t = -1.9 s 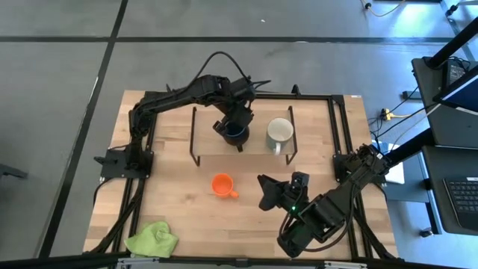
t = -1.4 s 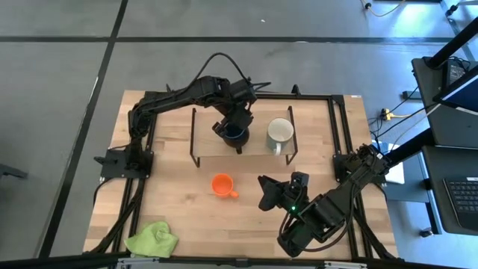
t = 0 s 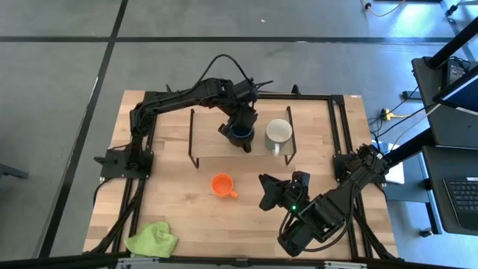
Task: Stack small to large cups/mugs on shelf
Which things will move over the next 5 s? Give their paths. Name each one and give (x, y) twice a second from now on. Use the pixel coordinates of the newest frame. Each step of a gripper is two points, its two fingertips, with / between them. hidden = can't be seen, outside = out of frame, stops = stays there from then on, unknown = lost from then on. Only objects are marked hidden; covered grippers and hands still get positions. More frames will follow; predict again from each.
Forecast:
robot's left gripper: (249, 121)/(247, 125) (250, 120)/(247, 124) (247, 115)/(244, 120) (237, 105)/(235, 110) (239, 107)/(239, 107) (240, 114)/(240, 114) (238, 119)/(238, 119) (241, 120)/(240, 120) (242, 119)/(242, 119) (240, 112)/(240, 112) (237, 119)/(237, 119)
robot's right gripper: (260, 175)/(264, 175) (260, 175)/(265, 174) (261, 175)/(265, 174) (260, 176)/(264, 175) (257, 180)/(258, 179) (246, 173)/(246, 173) (253, 165)/(253, 165) (242, 157)/(242, 157) (239, 157)/(239, 157) stops

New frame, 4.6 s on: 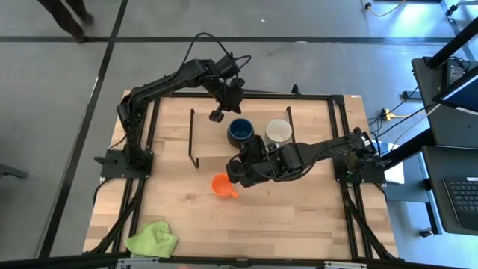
robot's left gripper: (240, 113)/(240, 113) (238, 119)/(237, 119) (241, 121)/(241, 121) (241, 115)/(240, 115) (223, 99)/(223, 101) (192, 115)/(191, 116) (166, 144)/(167, 148) (177, 177)/(176, 181) (196, 190)/(194, 194) (207, 197)/(204, 201) (217, 191)/(212, 197)
robot's right gripper: (239, 156)/(239, 156) (240, 154)/(240, 154) (241, 155)/(241, 155) (241, 155)/(242, 155) (232, 152)/(236, 150) (234, 142)/(240, 136) (234, 145)/(242, 137) (242, 164)/(249, 155) (246, 169)/(253, 161) (245, 182)/(252, 173) (250, 185)/(257, 177)

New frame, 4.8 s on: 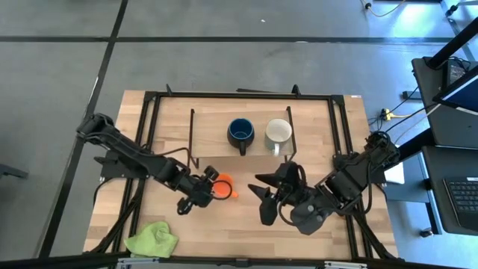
small orange cup: (223, 185) (223, 185) (223, 185) (222, 184) (221, 183) (218, 182) (214, 173) (211, 156) (209, 143) (206, 153) (199, 187)
robot's left gripper: (214, 193)/(210, 198) (219, 191)/(214, 196) (219, 191)/(215, 195) (219, 190)/(216, 193) (217, 188)/(215, 191) (213, 192)/(213, 192) (202, 179)/(202, 179) (195, 160)/(195, 160) (199, 151)/(199, 151) (196, 161)/(196, 161) (188, 200)/(188, 200)
robot's right gripper: (248, 186)/(255, 177) (251, 185)/(258, 176) (252, 183)/(259, 175) (252, 183)/(259, 175) (252, 183)/(259, 175) (253, 182)/(260, 174) (255, 182)/(262, 174) (257, 183)/(264, 174) (256, 182)/(263, 174) (240, 195)/(246, 189) (234, 204)/(236, 203)

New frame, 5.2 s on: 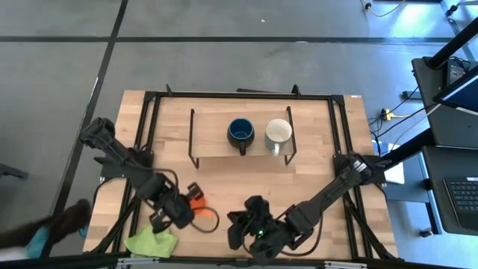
small orange cup: (196, 204) (194, 212) (196, 213) (197, 211) (197, 207) (199, 202) (195, 198) (208, 198) (209, 195) (213, 191) (214, 189)
robot's left gripper: (186, 213)/(186, 213) (184, 219)/(184, 219) (188, 220)/(188, 220) (192, 217)/(189, 220) (190, 206)/(187, 209) (191, 209)/(189, 210) (187, 202)/(184, 205) (180, 189)/(178, 193) (185, 189)/(184, 193) (187, 191)/(185, 194) (189, 193)/(188, 197)
robot's right gripper: (228, 214)/(230, 212) (216, 221)/(218, 220) (213, 222)/(215, 221) (214, 222)/(216, 220) (219, 219)/(224, 216) (217, 216)/(218, 215) (210, 210)/(219, 205) (211, 209)/(213, 208) (211, 206)/(212, 206) (216, 203)/(217, 203) (219, 201)/(220, 201)

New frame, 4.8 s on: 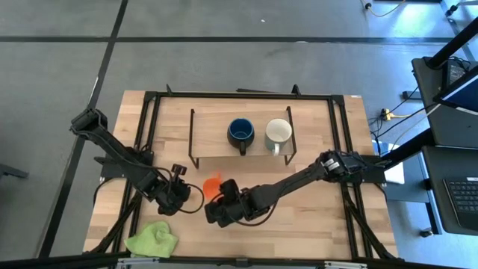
robot's left gripper: (185, 189)/(184, 193) (194, 194)/(194, 197) (195, 193)/(194, 196) (198, 194)/(197, 198) (198, 192)/(198, 195) stops
robot's right gripper: (216, 203)/(217, 203) (225, 195)/(225, 195) (226, 195)/(226, 195) (226, 191)/(226, 191) (221, 195)/(222, 195) (227, 202)/(227, 202) (226, 201)/(226, 201) (220, 202)/(220, 202) (217, 203)/(217, 203) (214, 204)/(215, 203) (211, 204)/(211, 204)

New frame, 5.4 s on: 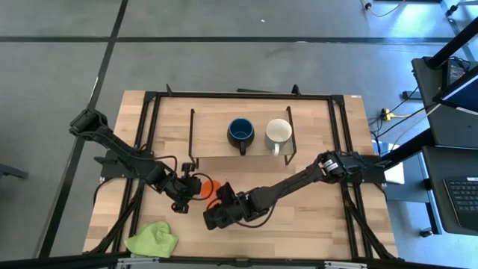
robot's left gripper: (200, 189)/(199, 193) (199, 190)/(198, 194) (199, 190)/(198, 194) (197, 190)/(196, 193) (202, 200)/(199, 201) (205, 197)/(202, 198) (205, 195)/(202, 196) (206, 193)/(203, 194) (206, 193)/(203, 194) (206, 192)/(203, 193) (205, 189)/(205, 189)
robot's right gripper: (212, 210)/(215, 208) (224, 195)/(228, 193) (221, 189)/(225, 187) (220, 187)/(223, 185) (223, 174)/(227, 171) (242, 160)/(246, 158) (246, 160)/(251, 158) (252, 187)/(251, 179) (301, 189)/(294, 181) (344, 236)/(333, 228) (346, 235)/(336, 228)

